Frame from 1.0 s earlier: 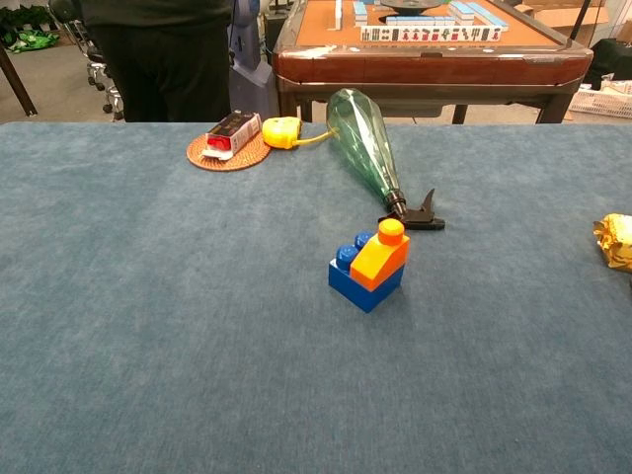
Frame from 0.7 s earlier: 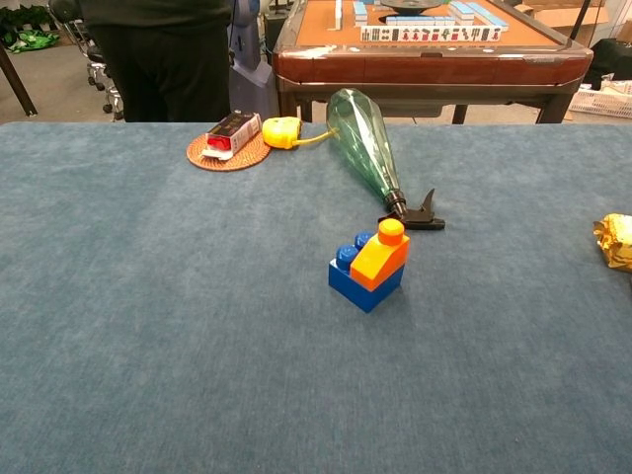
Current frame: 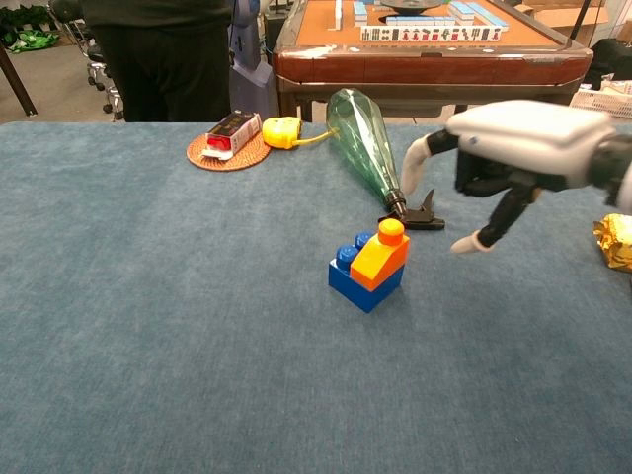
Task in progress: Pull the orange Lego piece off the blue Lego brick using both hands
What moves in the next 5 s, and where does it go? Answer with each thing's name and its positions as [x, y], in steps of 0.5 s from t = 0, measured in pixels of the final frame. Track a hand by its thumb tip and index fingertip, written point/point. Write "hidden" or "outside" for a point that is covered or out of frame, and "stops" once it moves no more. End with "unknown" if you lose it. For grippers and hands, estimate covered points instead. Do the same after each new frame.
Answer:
orange Lego piece: [380, 256] [380, 256] [380, 256] [392, 263] [385, 247] [359, 182] [325, 117] [298, 95] [275, 99] [241, 99] [223, 95]
blue Lego brick: [365, 274] [365, 274] [365, 274] [368, 274] [364, 257] [337, 195] [302, 134] [275, 114] [255, 117] [223, 114] [205, 111]
left robot hand: outside outside outside outside outside outside [54, 168]/[75, 61] [154, 144]/[163, 54] [202, 132]/[188, 61] [208, 134]/[189, 62] [207, 125]/[186, 62]
right robot hand: [452, 249]/[407, 193] [411, 261]/[368, 209] [409, 272]/[375, 230] [405, 274]/[390, 243] [397, 261]/[385, 227] [371, 200]/[362, 159] [337, 137]/[334, 95] [308, 114]/[309, 73] [282, 116]/[287, 76] [246, 116]/[255, 76] [227, 110]/[241, 72]

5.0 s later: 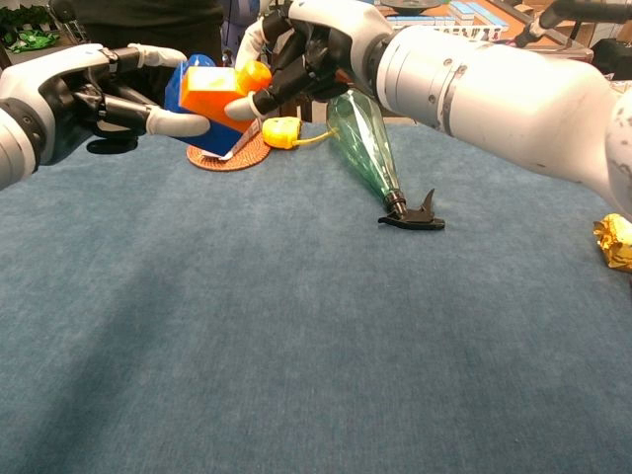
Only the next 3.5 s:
orange Lego piece: [223, 95] [223, 99] [226, 100] [232, 95] [272, 115] [338, 235] [281, 298] [259, 323]
blue Lego brick: [205, 111] [203, 114] [201, 121] [199, 135] [196, 186] [226, 253] [263, 233] [278, 225]
left robot hand: [207, 125]/[186, 62] [206, 126]/[184, 78] [205, 132]/[183, 85] [202, 147]/[181, 100] [197, 203]/[186, 150] [178, 224]/[179, 132] [54, 186]/[51, 98] outside
right robot hand: [227, 110]/[241, 72] [226, 114]/[241, 77] [228, 114]/[244, 78] [233, 108]/[249, 73] [275, 129]/[287, 93] [353, 202]/[323, 133] [441, 186]/[403, 118] outside

